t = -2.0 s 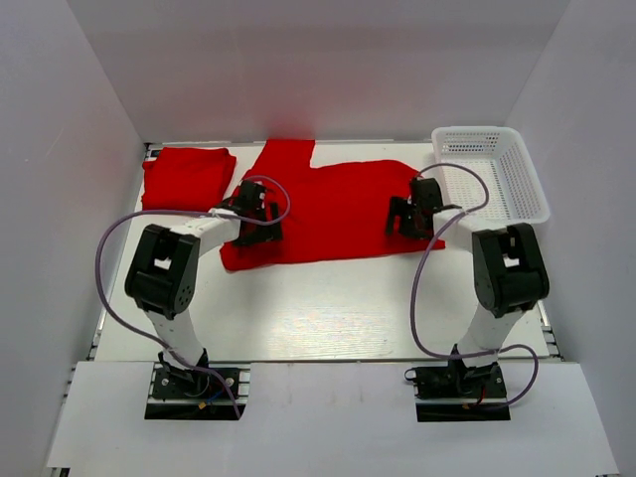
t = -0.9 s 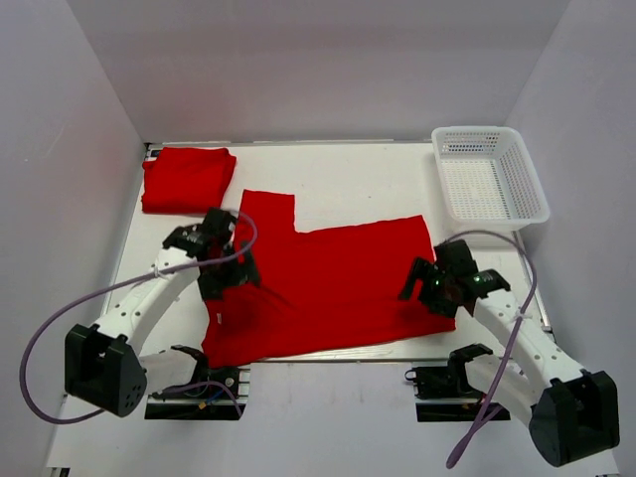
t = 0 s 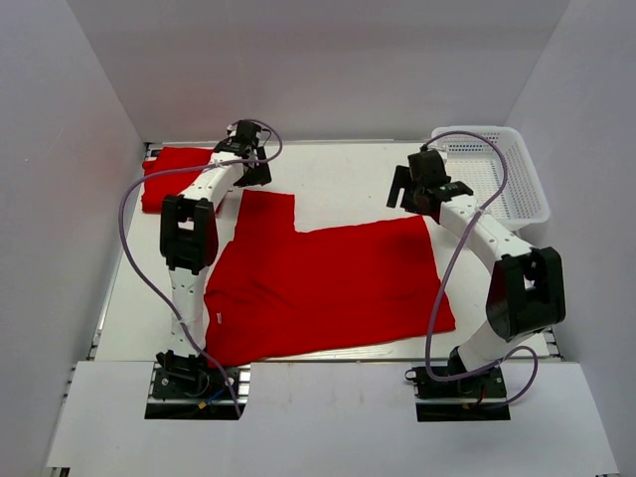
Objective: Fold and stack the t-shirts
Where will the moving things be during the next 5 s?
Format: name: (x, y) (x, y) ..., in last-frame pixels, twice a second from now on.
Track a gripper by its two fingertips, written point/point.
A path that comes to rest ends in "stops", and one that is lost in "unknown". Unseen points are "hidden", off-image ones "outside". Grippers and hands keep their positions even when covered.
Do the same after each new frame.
red t-shirt: (320, 283) (320, 283) (320, 283) (320, 283) (320, 283) (320, 283) (320, 282) (320, 272) (320, 260) (321, 262) (323, 266)
robot's left gripper: (233, 189)/(260, 184) (235, 195)/(262, 189) (240, 194)/(257, 191) (250, 190)/(250, 190) (252, 192)/(252, 192) (253, 193)/(253, 193) (253, 193)/(253, 193) (256, 184)/(256, 184) (260, 160)/(260, 160) (254, 190)/(254, 190) (254, 206)/(254, 206)
robot's right gripper: (395, 201)/(425, 208) (391, 207)/(420, 213) (389, 211)/(419, 217) (389, 212)/(418, 218) (395, 212)/(422, 222) (397, 209)/(421, 221) (404, 215)/(413, 219) (409, 214)/(409, 214) (409, 195)/(409, 195) (410, 205)/(410, 205) (413, 211)/(413, 211)

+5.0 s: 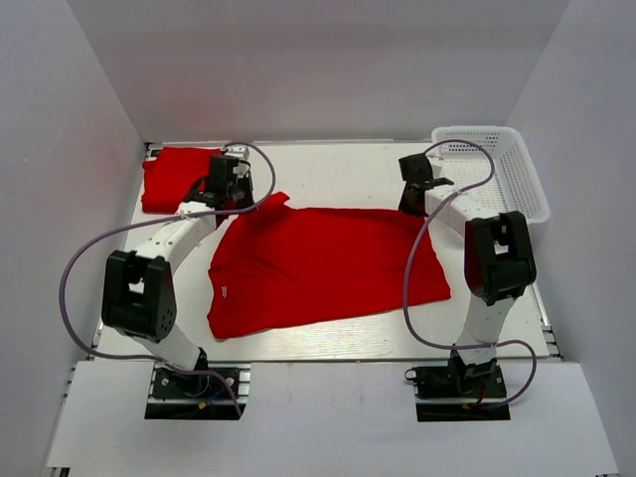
red t-shirt: (323, 265) (323, 276) (325, 280) stops
robot's left gripper: (254, 204)/(254, 204) (246, 247)/(246, 247) (238, 268)/(238, 268) (242, 305)/(242, 305) (223, 330)/(254, 320) (224, 294)/(251, 287) (226, 277)/(244, 272) (236, 268)/(236, 268) (232, 253)/(232, 253) (217, 251)/(243, 245) (224, 249)/(254, 241)
robot's right gripper: (413, 211)/(413, 211) (420, 223)/(420, 223) (425, 227)/(425, 227) (425, 230)/(425, 230) (416, 240)/(438, 245) (396, 235)/(426, 239) (384, 243)/(413, 244) (386, 245)/(414, 245) (387, 245)/(416, 245) (390, 246)/(420, 246) (384, 244)/(413, 245)

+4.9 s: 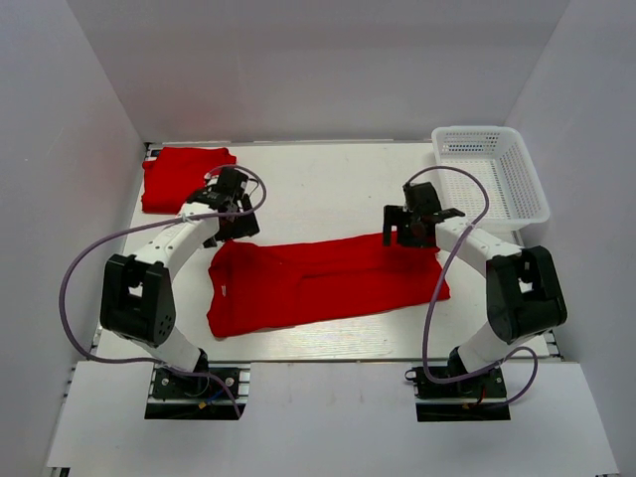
red t-shirt: (322, 281) (323, 280) (323, 256) (321, 247) (318, 245) stops
robot's left gripper: (218, 244)/(248, 236) (244, 273)/(273, 265) (292, 184)/(315, 176) (320, 166)/(338, 158) (319, 166)/(339, 159) (284, 109)/(313, 105) (261, 284)/(291, 283) (258, 327)/(289, 326) (270, 340)/(291, 342) (291, 342)/(291, 342) (299, 318)/(299, 318)
robot's right gripper: (385, 242)/(414, 244) (381, 252)/(409, 256) (356, 277)/(379, 278) (318, 333)/(329, 319) (315, 317)/(330, 299) (332, 283)/(359, 270) (364, 313)/(394, 310) (362, 325)/(391, 325) (362, 330)/(376, 330) (362, 333)/(364, 333) (362, 317)/(362, 317)

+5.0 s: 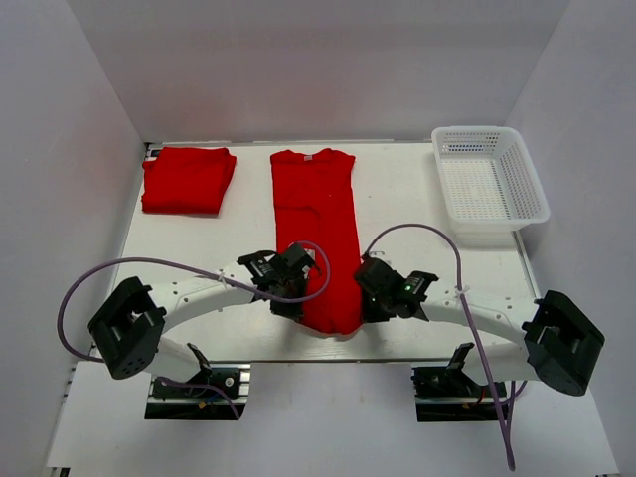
red t-shirt: (318, 241) (317, 227) (316, 218) (316, 212) stops
robot's left gripper: (299, 318)/(299, 318) (294, 283)/(294, 283) (287, 247)/(287, 247) (282, 231)/(282, 231) (280, 223)/(280, 223) (280, 219)/(280, 219) (264, 219)/(290, 214) (245, 217)/(276, 209) (254, 254)/(284, 249) (260, 265)/(286, 262) (275, 264)/(282, 263)
robot's right gripper: (362, 317)/(362, 317) (355, 279)/(355, 279) (353, 248)/(353, 248) (353, 229)/(353, 229) (350, 218)/(350, 218) (348, 214)/(348, 214) (338, 205)/(354, 204) (343, 222)/(371, 219) (349, 244)/(374, 243) (354, 252)/(366, 252) (357, 254)/(357, 254)

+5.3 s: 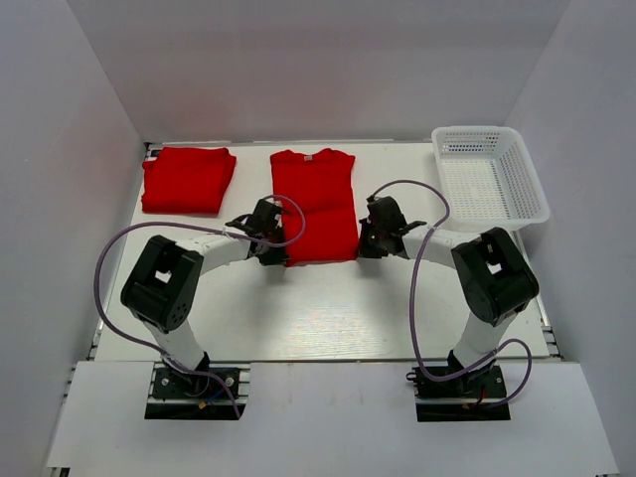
red t-shirt: (316, 208) (320, 229) (322, 241) (323, 230) (323, 223) (322, 215) (322, 210) stops
robot's left gripper: (286, 263)/(286, 263) (277, 284)/(277, 284) (277, 276)/(277, 276) (278, 225)/(278, 225) (280, 198)/(280, 198) (277, 183)/(277, 183) (276, 180)/(276, 180) (278, 182)/(278, 182) (253, 171)/(282, 164) (264, 203)/(291, 200) (274, 210)/(297, 209)
robot's right gripper: (356, 254)/(356, 254) (367, 268)/(367, 268) (373, 282)/(373, 282) (371, 239)/(371, 239) (371, 211)/(371, 211) (368, 188)/(368, 188) (364, 181)/(364, 181) (363, 181)/(363, 181) (355, 170)/(380, 172) (360, 193)/(385, 195) (364, 203)/(389, 205)

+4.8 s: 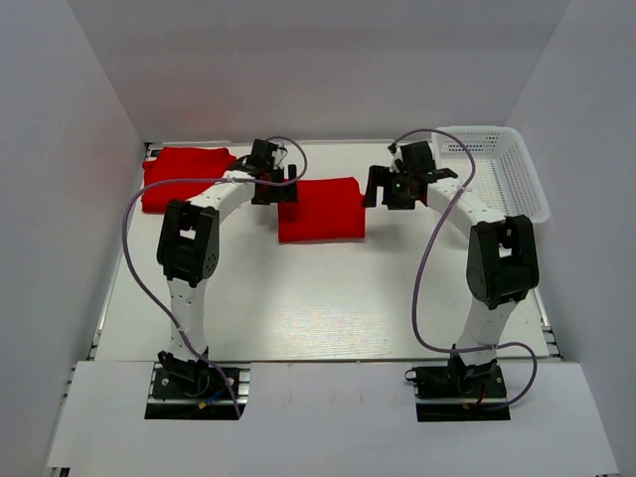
red t-shirt: (322, 210) (322, 210) (322, 210) (295, 194) (268, 179) (242, 164) (226, 159) (217, 155) (207, 157) (206, 169) (202, 170)
robot's left gripper: (271, 203)/(297, 202) (283, 209)/(293, 208) (291, 208)/(291, 208) (273, 181)/(273, 181) (254, 154)/(254, 154) (230, 136)/(230, 136) (210, 129)/(210, 129) (201, 125)/(201, 125) (184, 127)/(184, 127) (176, 146)/(176, 146) (161, 151)/(161, 151)
robot's right gripper: (363, 204)/(388, 206) (366, 206)/(392, 208) (381, 223)/(409, 228) (392, 224)/(421, 229) (398, 220)/(428, 226) (402, 216)/(432, 222) (400, 211)/(430, 217) (396, 212)/(426, 217) (395, 214)/(424, 220) stops

